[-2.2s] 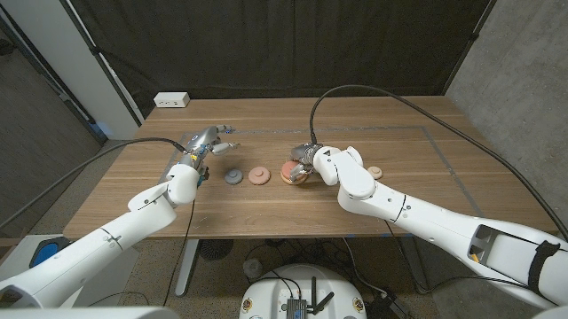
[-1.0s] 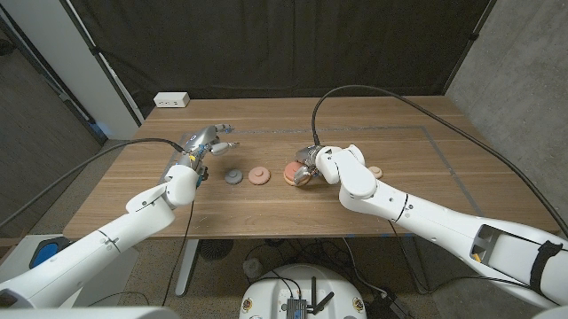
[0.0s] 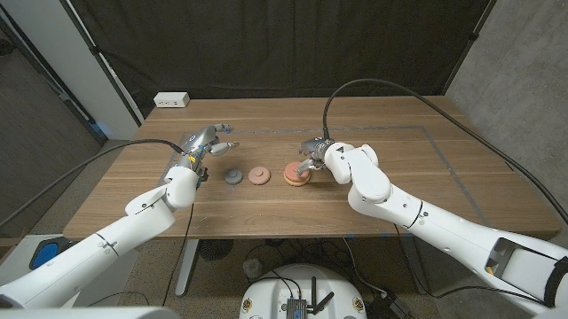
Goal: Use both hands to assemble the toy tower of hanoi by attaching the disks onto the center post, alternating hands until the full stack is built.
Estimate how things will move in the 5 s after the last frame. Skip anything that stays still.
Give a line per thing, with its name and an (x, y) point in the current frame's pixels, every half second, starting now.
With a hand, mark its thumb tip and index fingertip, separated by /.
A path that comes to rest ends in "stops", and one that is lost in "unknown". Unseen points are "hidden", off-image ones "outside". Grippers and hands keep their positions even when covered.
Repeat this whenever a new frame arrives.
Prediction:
left robot hand: (238, 144)/(232, 129) (236, 144)/(229, 129) (235, 143)/(228, 127) (234, 141)/(227, 125) (236, 141)/(230, 124) (238, 142)/(232, 124) (239, 143)/(234, 125) (240, 145)/(235, 128) (241, 147)/(238, 130) (242, 152)/(242, 134) (244, 158)/(249, 140)
right robot hand: (297, 172)/(300, 152) (304, 164)/(307, 145) (312, 160)/(315, 141) (321, 158)/(323, 139) (330, 160)/(332, 141) (338, 162)/(341, 142) (342, 163)/(344, 142) stops

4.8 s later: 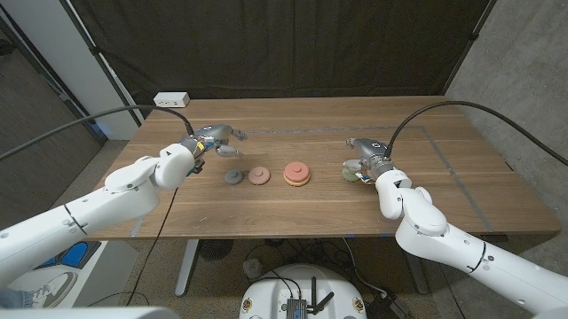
left robot hand: (242, 155)/(246, 137) (247, 161)/(253, 144) (249, 168)/(258, 150) (249, 173)/(260, 153) (249, 177)/(262, 156) (251, 182)/(265, 161) (253, 184)/(266, 164) stops

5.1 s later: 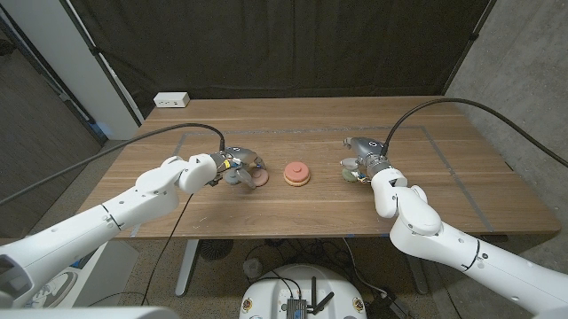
pink disk: (257, 177) (256, 176) (257, 170) (258, 167) (259, 162) (261, 159) (269, 159) (277, 159) (285, 159) (291, 161) (294, 163)
left robot hand: (254, 187)/(264, 168) (251, 186)/(261, 167) (252, 180)/(262, 162) (253, 176)/(263, 158) (254, 172)/(265, 154) (256, 169)/(268, 150) (263, 168)/(276, 150) (271, 168)/(284, 150) (279, 168)/(292, 150) (284, 169)/(298, 152) (288, 171)/(301, 155)
right robot hand: (340, 162)/(344, 144) (341, 162)/(345, 144) (342, 162)/(347, 144) (343, 161)/(348, 144) (343, 161)/(349, 145) (344, 162)/(349, 145) (345, 162)/(350, 145) (347, 163)/(353, 146) (349, 164)/(356, 147) (351, 164)/(358, 147) (353, 164)/(360, 148)

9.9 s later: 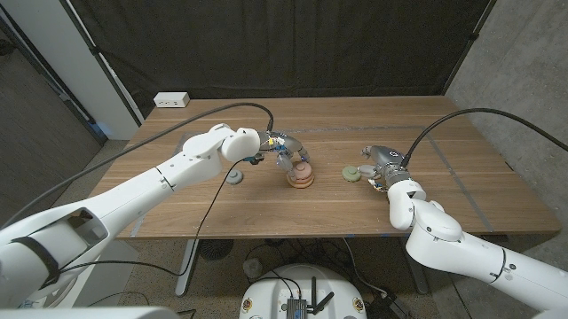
left robot hand: (294, 178)/(308, 161) (293, 178)/(307, 160) (289, 177)/(300, 156) (280, 171)/(290, 152) (272, 169)/(279, 148) (264, 166)/(269, 145) (255, 164)/(260, 144) (247, 162)/(251, 144) (245, 163)/(246, 144) (243, 163)/(242, 143) (242, 162)/(240, 143)
right robot hand: (357, 168)/(363, 153) (357, 168)/(363, 153) (357, 167)/(363, 152) (354, 164)/(359, 148) (353, 161)/(358, 145) (352, 159)/(357, 144) (352, 159)/(356, 143) (351, 159)/(356, 143) (350, 161)/(355, 144) stops

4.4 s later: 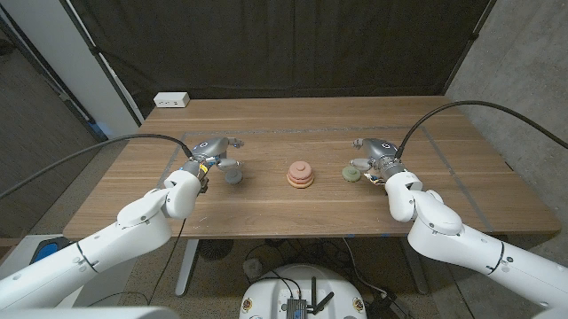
right robot hand: (350, 162)/(354, 144) (348, 165)/(353, 147) (347, 167)/(352, 149) (345, 169)/(351, 152) (346, 173)/(353, 156) (347, 175)/(354, 159) (348, 180)/(355, 163) stops

